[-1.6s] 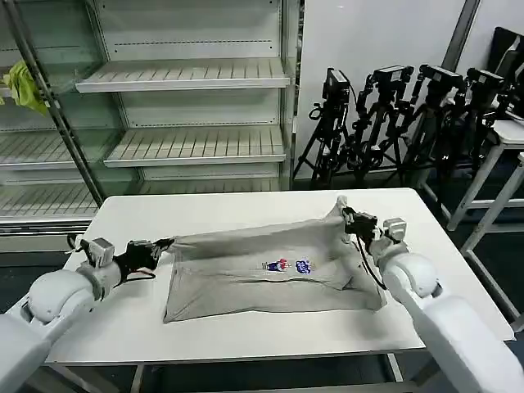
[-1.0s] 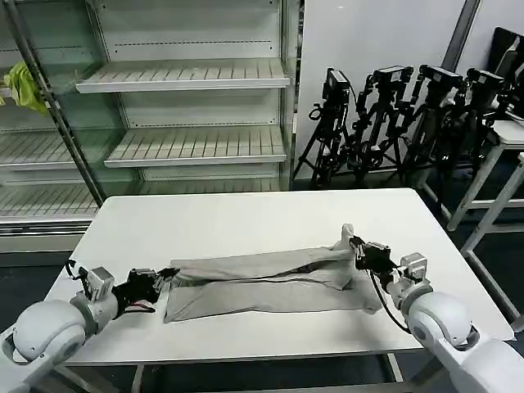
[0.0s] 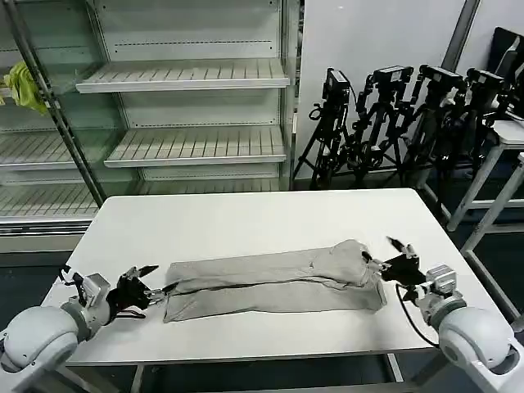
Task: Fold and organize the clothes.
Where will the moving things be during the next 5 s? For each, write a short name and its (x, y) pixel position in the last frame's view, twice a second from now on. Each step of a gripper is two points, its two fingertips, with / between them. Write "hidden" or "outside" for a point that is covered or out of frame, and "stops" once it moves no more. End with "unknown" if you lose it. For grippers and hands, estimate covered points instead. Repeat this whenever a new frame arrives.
grey printed shirt: (277, 282) (277, 282) (277, 282) (277, 282) (277, 282) (278, 282) (264, 284) (242, 285) (215, 284) (198, 283) (218, 282)
robot's left gripper: (158, 266)/(181, 284) (143, 248)/(169, 261) (159, 275)/(185, 282) (170, 283)/(195, 285) (181, 285)/(192, 285) (187, 285)/(188, 285) (182, 285)/(183, 285) (140, 282)/(141, 281) (83, 262)/(85, 262) (123, 252)/(124, 252) (181, 246)/(183, 246)
robot's right gripper: (361, 247)/(388, 235) (392, 203)/(426, 193) (393, 202)/(430, 192) (393, 207)/(431, 199) (387, 220)/(425, 211) (382, 226)/(420, 218) (381, 226)/(420, 218) (375, 220)/(412, 212) (370, 211)/(407, 202) (381, 211)/(418, 203) (403, 211)/(439, 207)

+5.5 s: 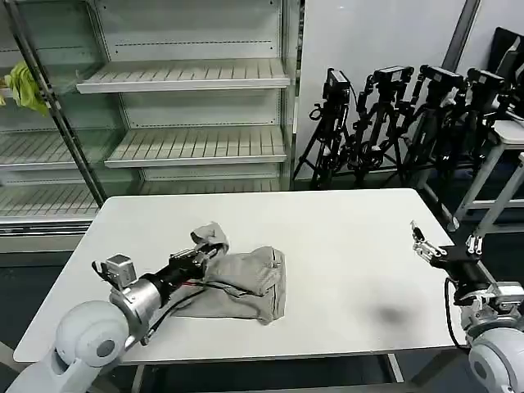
grey printed shirt: (229, 281) (234, 281) (236, 282) (236, 285) (237, 287) (237, 287) (237, 287) (237, 286) (239, 286) (204, 280) (148, 268)
robot's left gripper: (216, 238)/(217, 239) (237, 248)/(238, 248) (234, 245)/(260, 255) (237, 242)/(263, 252) (203, 243)/(229, 251) (179, 266)/(204, 269) (185, 281)/(203, 284) (195, 282)/(196, 283) (196, 279)/(197, 279) (183, 277)/(185, 277) (117, 257)/(119, 257)
robot's right gripper: (416, 219)/(453, 216) (418, 227)/(454, 225) (415, 232)/(450, 230) (411, 237)/(446, 234) (404, 232)/(438, 229) (397, 228)/(432, 225) (393, 228)/(428, 225) (392, 229)/(427, 227) (393, 229)/(429, 227) (394, 227)/(430, 224) (389, 221)/(424, 217)

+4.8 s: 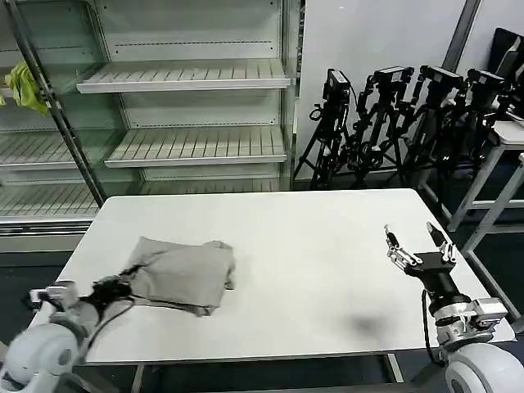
grey printed shirt: (178, 275) (103, 257) (76, 248) (120, 267) (146, 273) (172, 278) stops
robot's left gripper: (147, 266)/(149, 266) (70, 234)/(71, 234) (50, 207)/(53, 208) (136, 252)/(138, 253) (178, 259)/(179, 259) (191, 246)/(220, 253) (184, 230)/(215, 238) (123, 234)/(157, 237) (85, 251)/(122, 251) (75, 260)/(114, 259) (70, 263)/(109, 262)
robot's right gripper: (391, 224)/(426, 221) (390, 216)/(425, 213) (392, 219)/(427, 216) (398, 229)/(434, 226) (396, 239)/(432, 237) (389, 246)/(424, 243) (371, 246)/(404, 242) (286, 250)/(313, 242) (222, 290)/(249, 276) (202, 308)/(230, 294) (199, 310)/(227, 300)

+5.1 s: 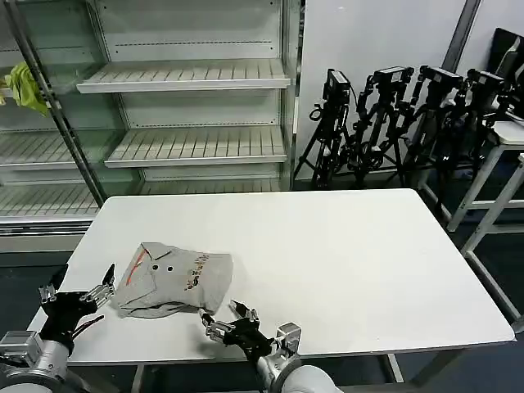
grey printed shirt: (174, 281) (174, 281) (174, 281) (174, 282) (210, 288) (245, 295) (262, 299) stops
robot's left gripper: (70, 264)/(109, 262) (66, 265)/(107, 264) (65, 266)/(105, 264) (68, 265)/(108, 262) (75, 260)/(115, 258) (98, 255)/(135, 254) (106, 251)/(143, 251) (107, 247)/(143, 247) (107, 239)/(144, 239) (106, 232)/(145, 233) (97, 204)/(138, 210)
robot's right gripper: (201, 310)/(228, 300) (199, 305)/(226, 299) (208, 298)/(208, 298) (217, 297)/(217, 297) (248, 299)/(248, 299) (296, 301)/(296, 301) (314, 314)/(316, 314) (316, 307)/(344, 300) (322, 302)/(351, 291) (341, 286)/(372, 275) (375, 219)/(414, 209)

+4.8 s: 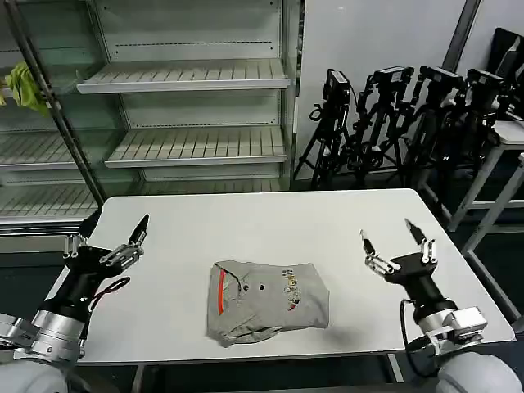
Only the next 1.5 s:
robot's left gripper: (105, 215)/(144, 220) (82, 193)/(126, 200) stops
robot's right gripper: (359, 241)/(395, 231) (403, 199)/(449, 189) (426, 189)/(478, 179) (430, 189)/(482, 180)

